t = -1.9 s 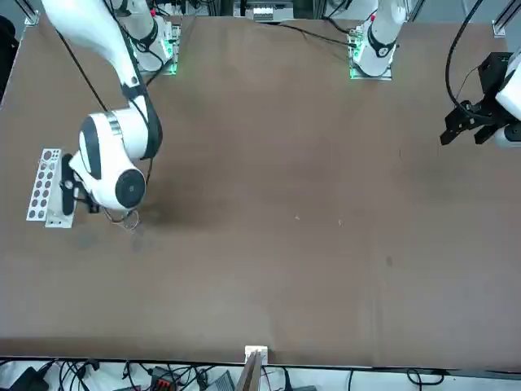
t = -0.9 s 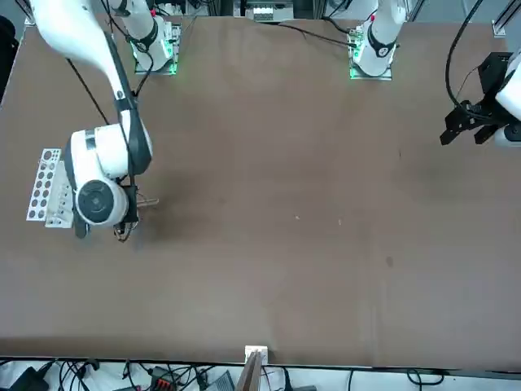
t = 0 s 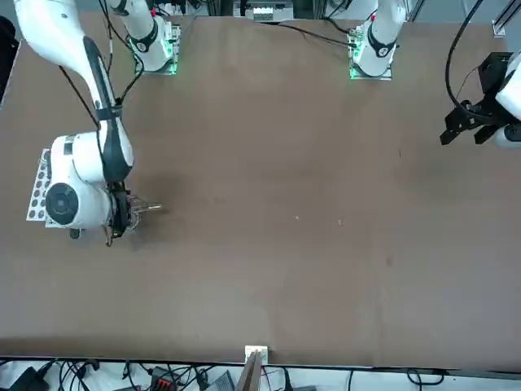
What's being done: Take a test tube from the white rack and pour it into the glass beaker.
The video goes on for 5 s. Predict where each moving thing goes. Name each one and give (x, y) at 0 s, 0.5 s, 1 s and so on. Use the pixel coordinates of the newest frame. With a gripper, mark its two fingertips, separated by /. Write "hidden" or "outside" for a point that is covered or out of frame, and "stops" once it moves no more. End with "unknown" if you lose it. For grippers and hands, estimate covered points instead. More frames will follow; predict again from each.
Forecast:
clear glass test tube: (146, 209) (143, 206) (143, 205) (141, 205) (140, 205) (137, 205) (135, 205) (133, 204) (131, 203) (112, 192) hidden
left gripper: (135, 205)/(134, 213) (132, 203)/(131, 213) (133, 202)/(132, 213) (133, 202)/(132, 214) (133, 202)/(131, 214) (131, 202)/(129, 214) (129, 202)/(127, 214) (127, 201)/(125, 213) (124, 200)/(122, 212) (85, 186)/(84, 197) (39, 176)/(39, 184)

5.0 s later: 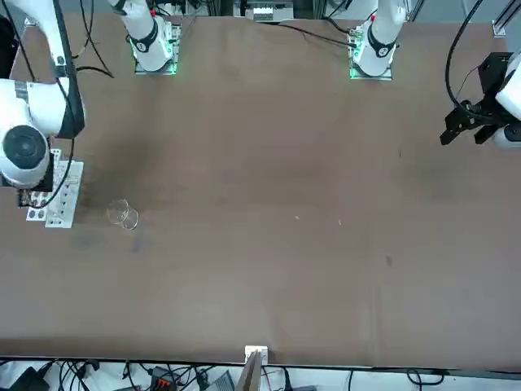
left gripper: (39, 176)/(39, 184) (7, 179)/(5, 187) (2, 179)/(0, 189) (1, 180)/(0, 191) (2, 180)/(0, 192) (3, 182)/(0, 194) (4, 184)/(0, 196) (10, 186)/(6, 198) (18, 188)/(14, 200) (27, 190)/(23, 201) (31, 191)/(27, 202)

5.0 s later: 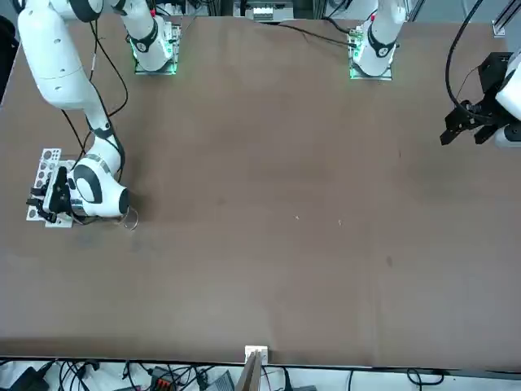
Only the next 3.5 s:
left gripper: (31, 191)/(27, 202) (36, 182)/(27, 210) (22, 176)/(14, 208) (34, 169)/(26, 200) (77, 167)/(67, 192) (77, 148)/(68, 167) (70, 133)/(47, 136) (69, 129)/(37, 129)

